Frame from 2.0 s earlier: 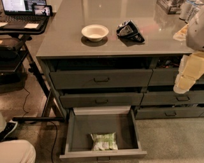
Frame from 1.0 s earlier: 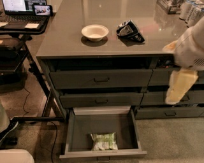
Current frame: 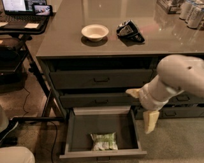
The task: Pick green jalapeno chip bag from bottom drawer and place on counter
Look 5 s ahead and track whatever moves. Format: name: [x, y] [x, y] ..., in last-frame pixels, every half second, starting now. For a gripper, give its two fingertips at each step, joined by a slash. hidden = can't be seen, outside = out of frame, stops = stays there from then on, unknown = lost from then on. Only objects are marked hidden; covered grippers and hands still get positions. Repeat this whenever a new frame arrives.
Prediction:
robot gripper with yellow fingers: [126, 91]/[148, 133] [117, 103]/[141, 140] [113, 105]/[138, 140] [103, 113]/[130, 141] [93, 124]/[122, 145] [88, 129]/[117, 145] [87, 132]/[116, 143] [87, 132]/[115, 143] [86, 133]/[113, 142] [85, 134]/[111, 141] [85, 137]/[110, 141]

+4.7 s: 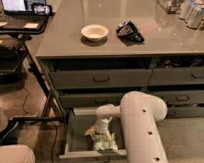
robot gripper with yellow fingers: [85, 134]/[111, 140] [85, 138]/[110, 142] [85, 142]/[110, 143] [87, 143]/[110, 143] [87, 144]/[108, 143] [87, 145]/[107, 144] [90, 145]/[109, 144] [92, 145]/[111, 143] [92, 145]/[112, 143] [92, 145]/[112, 143] [93, 145]/[110, 143]

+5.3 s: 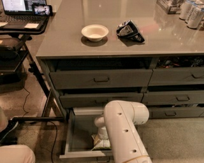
green jalapeno chip bag: [104, 142] [105, 142] [106, 143] [105, 135] [108, 134] [111, 137] [110, 137] [105, 129] [98, 117] [95, 110] [94, 109]
robot gripper with yellow fingers: [95, 144]/[109, 143] [96, 143]/[109, 143] [97, 144]/[110, 144] [95, 136]/[110, 137] [98, 136]/[114, 137] [100, 138]/[119, 139] [99, 138]/[118, 139] [93, 130]/[113, 132] [86, 116]/[106, 120] [83, 108]/[103, 114] [82, 106]/[102, 113]

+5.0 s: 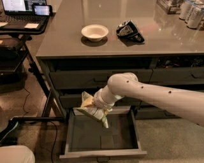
green jalapeno chip bag: [94, 109] [91, 97] [88, 81] [88, 75] [84, 70] [72, 56] [58, 40] [53, 32] [53, 31] [53, 30] [52, 29]
robot gripper with yellow fingers: [82, 106]/[102, 113] [79, 92]/[100, 102] [76, 74]/[98, 88] [78, 65]/[97, 82] [75, 59]/[94, 78] [62, 42]/[81, 65] [50, 25]/[69, 51] [45, 18]/[63, 45] [45, 16]/[62, 44] [44, 15]/[60, 43] [42, 13]/[59, 42]

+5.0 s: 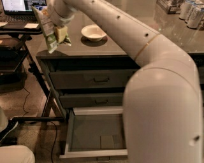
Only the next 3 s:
green jalapeno chip bag: [52, 29] [55, 29] [60, 31] [62, 31] [65, 32] [65, 34] [63, 38]
robot gripper with yellow fingers: [42, 13]/[59, 42] [45, 13]/[62, 41] [51, 14]/[66, 42] [54, 15]/[68, 43] [57, 16]/[71, 43] [58, 15]/[73, 44] [56, 10]/[75, 46]

